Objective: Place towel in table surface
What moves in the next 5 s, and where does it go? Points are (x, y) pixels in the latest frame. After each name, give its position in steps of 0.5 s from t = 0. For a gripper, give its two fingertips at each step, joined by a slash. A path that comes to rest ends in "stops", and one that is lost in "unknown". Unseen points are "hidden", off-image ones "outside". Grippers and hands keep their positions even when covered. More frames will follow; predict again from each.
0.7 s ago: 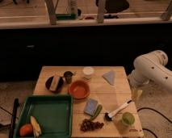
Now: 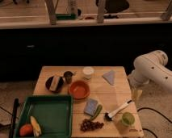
robot's right gripper: (134, 100)/(129, 80) (134, 100)/(129, 80) (129, 97)/(125, 79) (125, 95)/(122, 77) (121, 93)/(119, 76) (120, 90)/(118, 74) (118, 88)/(117, 72) (118, 87)/(116, 71) (118, 86)/(116, 70) (118, 85)/(116, 69) (118, 84)/(116, 69)

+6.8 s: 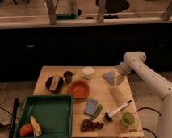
blue triangular folded towel: (110, 78) (110, 78) (110, 78) (110, 77) (109, 77) (109, 77) (110, 79) (111, 81) (111, 83) (112, 85) (113, 86)
robot's right gripper: (118, 84)/(116, 70) (115, 84)/(112, 71) (113, 85)/(111, 71) (111, 83)/(109, 74) (110, 80)/(110, 78) (112, 78)/(111, 77) (114, 73)/(114, 72) (116, 71)/(116, 70) (117, 76)/(116, 75) (117, 82)/(117, 81) (116, 86)/(116, 85)

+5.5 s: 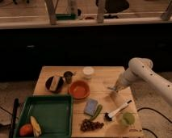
blue triangular folded towel: (113, 88) (112, 91) (112, 93) (111, 95) (110, 95) (110, 96) (110, 98) stops
robot's right gripper: (116, 90)/(116, 89) (116, 93)/(115, 92) (115, 95)/(115, 94) (114, 96)/(113, 95) (115, 100)/(111, 93) (117, 104)/(108, 89) (117, 104)/(108, 88) (118, 103)/(109, 87) stops

